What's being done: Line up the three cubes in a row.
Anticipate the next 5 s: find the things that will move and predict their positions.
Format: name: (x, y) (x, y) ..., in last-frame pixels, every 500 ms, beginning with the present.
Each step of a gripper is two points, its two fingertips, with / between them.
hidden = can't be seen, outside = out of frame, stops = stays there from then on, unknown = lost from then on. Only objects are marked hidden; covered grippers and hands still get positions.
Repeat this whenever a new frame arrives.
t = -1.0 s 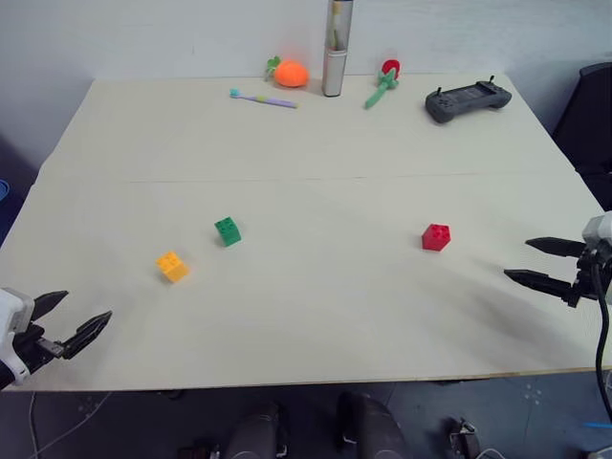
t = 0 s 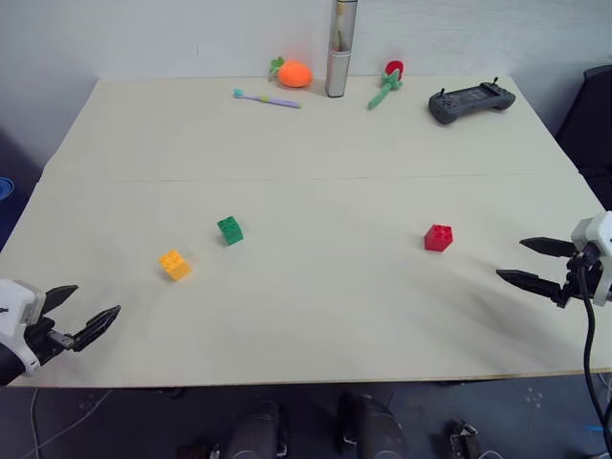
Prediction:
red toy brick cube: (438, 238) (435, 237) (429, 235) (416, 254) (393, 312) (389, 322) (389, 322) (392, 323) stops
green toy brick cube: (229, 230) (227, 231) (224, 230) (227, 230) (232, 229) (232, 229) (232, 229) (235, 228) (235, 228) (244, 227) (299, 306)
left gripper: (78, 286)/(121, 306) (186, 249)/(199, 295) (258, 246)/(257, 302) (267, 251)/(263, 308) (278, 274)/(267, 333) (259, 272)/(255, 326) (143, 270)/(172, 304) (178, 214)/(199, 251) (230, 215)/(246, 240) (243, 221)/(252, 238) (302, 300)/(302, 321)
right gripper: (519, 242)/(495, 272) (469, 213)/(455, 249) (438, 226)/(426, 255) (421, 247)/(414, 267) (395, 298)/(395, 327) (390, 295)/(394, 331) (410, 234)/(407, 285) (409, 215)/(403, 265) (400, 218)/(389, 269) (404, 223)/(394, 274) (424, 288)/(427, 343)

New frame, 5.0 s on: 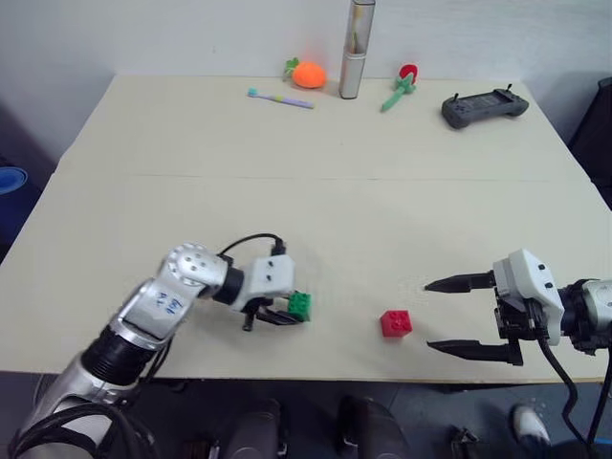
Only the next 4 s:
green toy brick cube: (299, 306) (312, 320) (316, 321) stops
yellow toy brick cube: hidden (186, 258) (188, 258) (189, 257) (188, 261) (186, 272) (184, 282) (204, 300) (220, 308)
left gripper: (302, 300)/(302, 321) (314, 312)/(316, 334) (247, 304)/(259, 328) (162, 294)/(187, 321) (131, 281)/(158, 309) (167, 277)/(181, 300) (203, 273)/(205, 292) (225, 291)/(219, 320) (243, 296)/(231, 335)
right gripper: (424, 288)/(427, 343) (427, 302)/(431, 359) (422, 287)/(425, 342) (414, 267)/(418, 321) (411, 254)/(415, 308) (412, 257)/(413, 310) (412, 259)/(412, 312) (413, 272)/(415, 326) (413, 282)/(416, 338)

